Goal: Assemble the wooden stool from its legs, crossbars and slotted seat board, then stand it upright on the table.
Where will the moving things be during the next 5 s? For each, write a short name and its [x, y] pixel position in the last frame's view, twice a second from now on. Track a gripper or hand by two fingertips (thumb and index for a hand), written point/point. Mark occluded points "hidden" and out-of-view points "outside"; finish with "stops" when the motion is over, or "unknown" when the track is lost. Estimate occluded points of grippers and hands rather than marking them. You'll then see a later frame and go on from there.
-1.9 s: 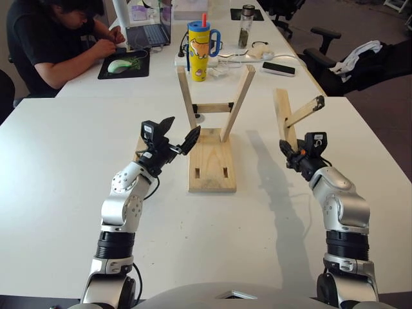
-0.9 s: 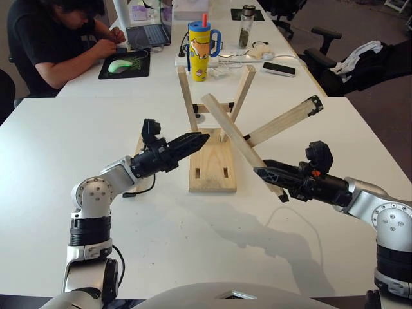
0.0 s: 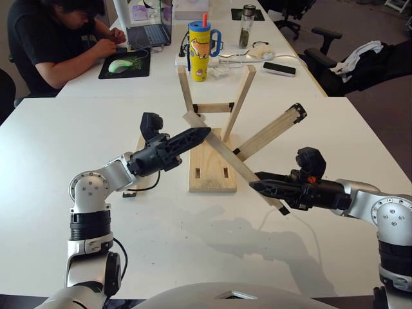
wooden leg with crossbar: [246, 153] [245, 160] [195, 139] [165, 109] [180, 120] [188, 126] [193, 136] [194, 135] [196, 135] [196, 135] [196, 138]
left gripper: [206, 130]/[211, 129] [209, 138]/[214, 137] [164, 125]/[169, 123] [137, 99]/[141, 97] [155, 109]/[162, 111] [162, 111]/[173, 117] [170, 119]/[182, 128] [174, 114]/[184, 126] [178, 114]/[187, 126] [180, 114]/[188, 127] [182, 117]/[188, 131]
right gripper: [248, 184]/[254, 173] [247, 191]/[252, 180] [247, 184]/[253, 172] [225, 194]/[229, 172] [242, 184]/[248, 163] [234, 159]/[243, 153] [221, 161]/[231, 158] [217, 164]/[226, 161] [216, 165]/[225, 161] [214, 166]/[223, 162] [212, 168]/[221, 162]

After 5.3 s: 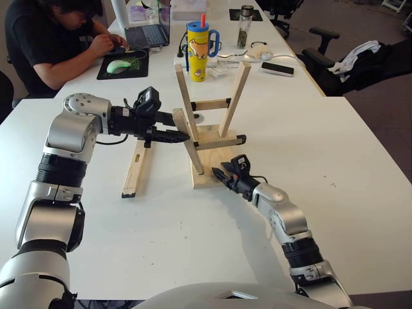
slotted wooden seat board with two legs: [213, 140] [213, 140] [213, 140] [213, 140] [213, 140] [213, 140] [213, 140] [213, 140] [211, 140] [205, 141] [205, 141]
wooden leg with crossbar: [198, 142] [199, 148] [198, 149] [198, 149] [198, 149] [198, 149] [198, 149] [198, 149] [192, 148] [176, 147] [176, 147]
wooden leg with slot: [138, 165] [138, 165] [138, 165] [138, 165] [138, 165] [138, 165] [138, 165] [138, 165] [136, 164] [133, 162] [88, 44]
left gripper: [184, 122]/[190, 137] [186, 129]/[192, 147] [189, 145]/[193, 160] [124, 48]/[128, 53] [170, 22]/[175, 21] [196, 74]/[201, 74] [174, 113]/[183, 112] [143, 147]/[158, 146] [125, 169]/[141, 168] [126, 172]/[138, 171] [80, 71]/[101, 67]
right gripper: [212, 168]/[221, 162] [211, 169]/[220, 163] [210, 168]/[220, 162] [210, 168]/[220, 162] [208, 167]/[217, 161] [207, 168]/[216, 161] [214, 174]/[225, 166] [224, 181]/[236, 171] [224, 190]/[237, 177] [211, 201]/[222, 186] [238, 181]/[252, 171]

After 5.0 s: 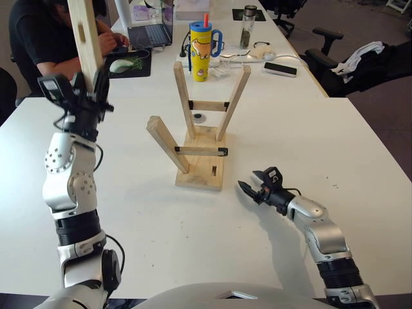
wooden leg with slot: [88, 44] [153, 90] [218, 137] [257, 169] [255, 178] [264, 171] [272, 150] [256, 144] [243, 144] [233, 146] [225, 145]
left gripper: [80, 71]/[101, 67] [134, 112]/[151, 115] [188, 153]/[201, 163] [220, 180]/[231, 195] [221, 185]/[230, 200] [214, 182]/[222, 199] [200, 175]/[210, 195] [200, 176]/[209, 196] [201, 176]/[210, 196] [202, 176]/[212, 196] [200, 174]/[211, 192]
right gripper: [238, 181]/[252, 171] [254, 171]/[262, 163] [271, 161]/[271, 154] [281, 155]/[273, 149] [279, 158]/[268, 153] [282, 153]/[278, 147] [284, 136]/[284, 129] [264, 133]/[264, 125] [245, 139]/[245, 126] [230, 145]/[230, 129] [219, 143]/[221, 128]
human hand on the right: [121, 41]/[129, 46] [121, 41]/[128, 46] [121, 41]/[128, 46] [120, 41]/[128, 46] [120, 41]/[128, 46] [120, 41]/[128, 46] [120, 41]/[128, 46] [122, 41]/[129, 46] [119, 40]/[124, 45] [115, 40]/[118, 45] [115, 42]/[117, 47]

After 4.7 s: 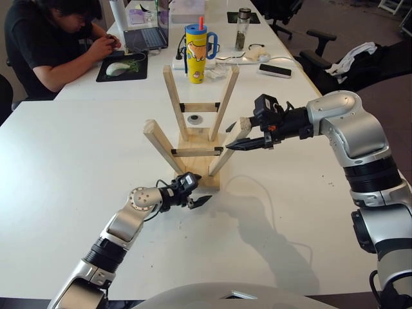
slotted wooden seat board with two legs: [198, 142] [196, 140] [196, 141] [197, 137] [196, 135] [194, 134] [195, 134] [196, 133] [195, 132] stops
wooden leg with crossbar: [173, 149] [168, 143] [167, 144] [166, 139] [165, 137] [164, 137] [166, 137] [167, 135] [168, 135] [167, 135] [164, 136]
wooden leg with slot: [230, 147] [221, 145] [219, 146] [217, 143] [216, 140] [215, 139] [217, 139] [218, 137] [221, 135] [220, 131] [217, 130]
left gripper: [202, 176]/[212, 196] [198, 173]/[210, 190] [198, 173]/[209, 189] [197, 168]/[208, 182] [196, 166]/[207, 178] [195, 166]/[207, 177] [196, 165]/[209, 176] [197, 164]/[210, 175] [148, 158]/[166, 161] [123, 141]/[138, 140] [141, 116]/[145, 116]
right gripper: [225, 146]/[226, 131] [215, 141]/[217, 127] [212, 143]/[215, 129] [225, 169]/[229, 154] [237, 75]/[241, 69] [211, 54]/[215, 53] [233, 121]/[236, 119] [213, 138]/[216, 135] [237, 144]/[239, 141] [244, 134]/[248, 132] [220, 109]/[224, 107]
human hand on the left: [111, 41]/[115, 41] [112, 43]/[116, 41] [113, 48]/[117, 48] [114, 46]/[118, 48] [114, 45]/[118, 47] [114, 46]/[118, 48] [117, 48]/[121, 51] [117, 48]/[121, 51] [115, 45]/[119, 48] stops

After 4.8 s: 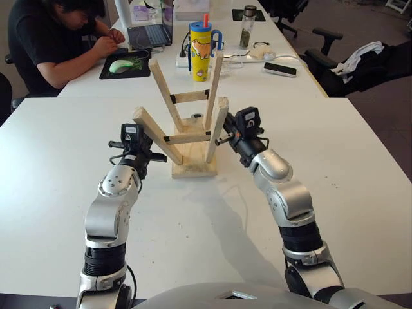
slotted wooden seat board with two legs: [192, 130] [192, 131] [191, 133] [192, 133] [192, 134] [192, 138] [192, 142] [194, 146] [198, 149] [211, 157] [211, 158]
wooden leg with crossbar: [164, 136] [164, 137] [165, 139] [164, 138] [158, 137] [147, 136] [139, 130] [134, 126] [142, 126] [163, 128] [163, 128]
wooden leg with slot: [217, 129] [218, 132] [220, 135] [218, 136] [210, 140] [194, 147] [175, 152] [160, 155] [160, 156] [156, 161] [159, 163]
left gripper: [142, 123]/[146, 123] [140, 104]/[145, 104] [138, 86]/[143, 86] [139, 55]/[144, 55] [157, 75]/[162, 75] [178, 164]/[181, 165] [164, 173]/[166, 175] [152, 180]/[155, 182] [154, 177]/[157, 179] [156, 176]/[159, 177] [153, 181]/[157, 182]
right gripper: [221, 115]/[225, 113] [217, 100]/[221, 98] [213, 86]/[217, 84] [229, 74]/[233, 71] [237, 88]/[240, 84] [208, 134]/[211, 129] [205, 154]/[208, 151] [194, 163]/[197, 161] [157, 135]/[160, 132] [171, 153]/[173, 151] [225, 171]/[228, 169]

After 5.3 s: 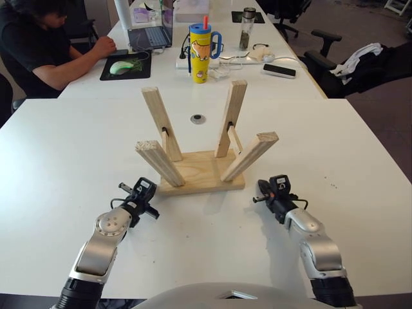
slotted wooden seat board with two legs: [211, 158] [213, 157] [213, 151] [214, 152] [216, 156] [217, 157] [215, 159] [213, 159] [211, 156] [214, 146] [215, 144]
wooden leg with crossbar: [163, 129] [164, 127] [167, 132] [170, 136] [172, 140] [173, 142] [174, 143] [168, 145] [166, 179] [170, 187] [171, 187]
wooden leg with slot: [160, 164] [161, 157] [163, 121] [166, 117] [170, 123] [171, 126] [172, 125] [167, 123] [164, 141] [167, 148] [168, 148]
left gripper: [152, 184]/[156, 185] [157, 184]/[161, 185] [154, 173]/[157, 175] [153, 170]/[156, 179] [153, 170]/[157, 187] [163, 167]/[167, 188] [165, 169]/[167, 181] [145, 159]/[148, 165] [139, 153]/[142, 147] [141, 138]/[136, 123] [118, 179]/[119, 175]
right gripper: [258, 182]/[261, 180] [250, 177]/[252, 175] [250, 157]/[252, 155] [253, 162]/[257, 154] [257, 173]/[262, 159] [250, 176]/[256, 158] [246, 175]/[252, 161] [261, 166]/[266, 159] [266, 139]/[270, 144] [276, 126]/[274, 138] [283, 184]/[285, 186]

